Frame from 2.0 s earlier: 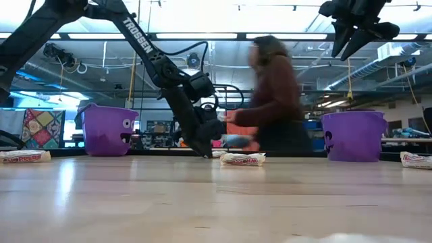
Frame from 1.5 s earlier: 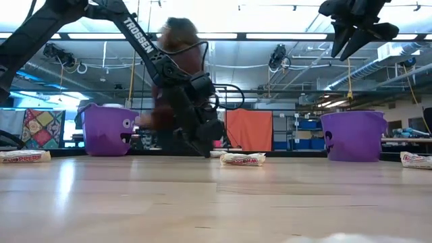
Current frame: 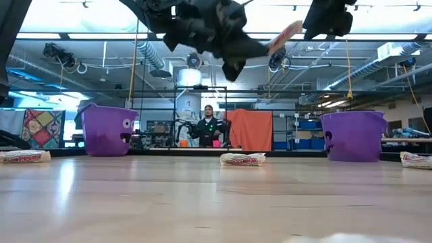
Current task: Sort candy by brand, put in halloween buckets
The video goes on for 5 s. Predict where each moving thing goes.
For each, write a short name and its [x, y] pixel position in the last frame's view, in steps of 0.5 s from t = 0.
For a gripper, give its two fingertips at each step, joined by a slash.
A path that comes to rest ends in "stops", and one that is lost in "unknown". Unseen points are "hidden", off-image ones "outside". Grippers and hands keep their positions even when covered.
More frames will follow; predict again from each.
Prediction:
Whoppers candy packet: [284, 37] [296, 21] [299, 20] [304, 16] [316, 22] hidden hidden hidden hidden hidden hidden
robot's left gripper: [267, 51]/[267, 51] [280, 36]/[280, 36] [285, 29]/[285, 29] [289, 26]/[289, 26] [290, 25]/[291, 19] [285, 42]/[290, 26] [288, 42]/[294, 27] [304, 35]/[310, 18] [301, 38]/[306, 22] [301, 39]/[303, 24] [296, 54]/[299, 41]
robot's right gripper: [307, 28]/[308, 39] [312, 28]/[311, 35] [318, 7]/[315, 15] [317, 2]/[315, 6] [323, 8]/[323, 8] [390, 7]/[389, 7] outside outside [407, 24]/[402, 36] [425, 109]/[423, 110] outside

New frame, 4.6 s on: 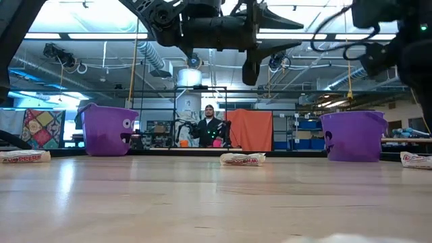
Whoppers candy packet: [419, 161] [419, 161] [418, 161] [418, 157] [417, 117] [410, 31] hidden hidden hidden hidden hidden
robot's left gripper: [301, 41]/[303, 26] [296, 56]/[299, 42] [280, 90]/[284, 78] [268, 105]/[273, 94] [257, 113]/[262, 102] [243, 127]/[248, 117] [241, 125]/[241, 116] [217, 149]/[213, 148] [231, 154]/[226, 155] [233, 167]/[232, 168] [238, 135]/[239, 135]
robot's right gripper: outside outside outside outside outside [427, 40]/[427, 40] outside outside outside outside outside

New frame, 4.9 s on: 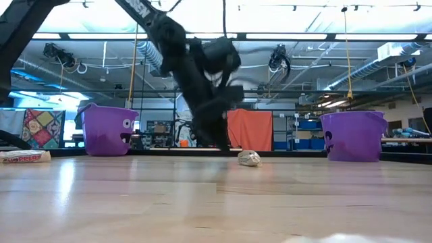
Whoppers candy packet: [249, 159] [249, 159] [249, 159] [250, 159] [251, 159] [252, 159] [254, 159] [241, 159] [235, 158] [237, 158] [240, 159]
robot's left gripper: [229, 155]/[229, 155] [253, 126]/[253, 126] [245, 147]/[243, 148] [242, 157]/[239, 159] [237, 160]/[237, 160] [241, 152]/[239, 153] [261, 146]/[255, 150] [250, 153]/[244, 156] [237, 146]/[235, 146] [228, 148]/[220, 146] [234, 153]/[228, 154]
robot's right gripper: outside outside outside outside outside outside outside outside outside/[426, 8] outside/[417, 19] [416, 1]/[414, 21]

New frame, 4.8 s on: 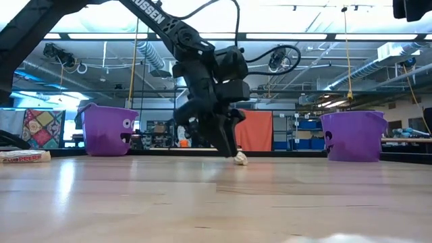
Whoppers candy packet: [240, 159] [242, 159] [242, 158] [242, 157] [253, 148] [273, 134] [292, 119] hidden hidden hidden hidden
robot's left gripper: [234, 156]/[229, 157] [238, 151]/[233, 152] [242, 146]/[236, 147] [241, 155]/[233, 158] [236, 164]/[232, 165] [237, 153]/[237, 153] [270, 136]/[270, 135] [352, 67]/[353, 64] outside outside outside
robot's right gripper: [418, 0]/[417, 20] [393, 12]/[394, 28] [383, 16]/[385, 32] [381, 12]/[383, 29] [380, 9]/[381, 27] [393, 15]/[385, 32] outside outside outside/[425, 2] outside outside

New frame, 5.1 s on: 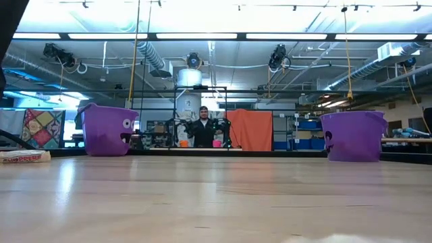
robot's left gripper: outside outside outside outside outside outside [227, 8]/outside [194, 43]/[195, 41] [228, 47]/[224, 23] [154, 121]/[142, 111] [83, 115]/[82, 114]

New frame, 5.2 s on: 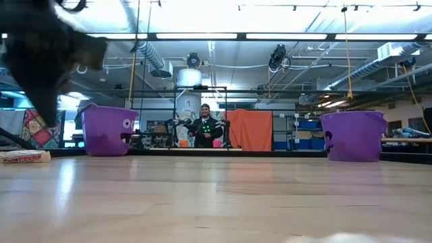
Whoppers candy packet: [24, 157] [24, 157] [61, 145] [97, 133] [186, 39] [200, 20] [200, 18] [224, 7] [238, 1] hidden hidden
robot's left gripper: [52, 126]/[52, 125] [29, 129]/[31, 132] [23, 162]/[27, 168] [77, 153]/[77, 153] [194, 36]/[194, 35] [208, 16]/[208, 15] [208, 13]/[208, 12] [208, 10]/outside outside outside outside
robot's right gripper: outside outside outside outside outside [213, 6]/[228, 29] [197, 11]/[210, 32] [205, 14]/[206, 17] outside outside outside

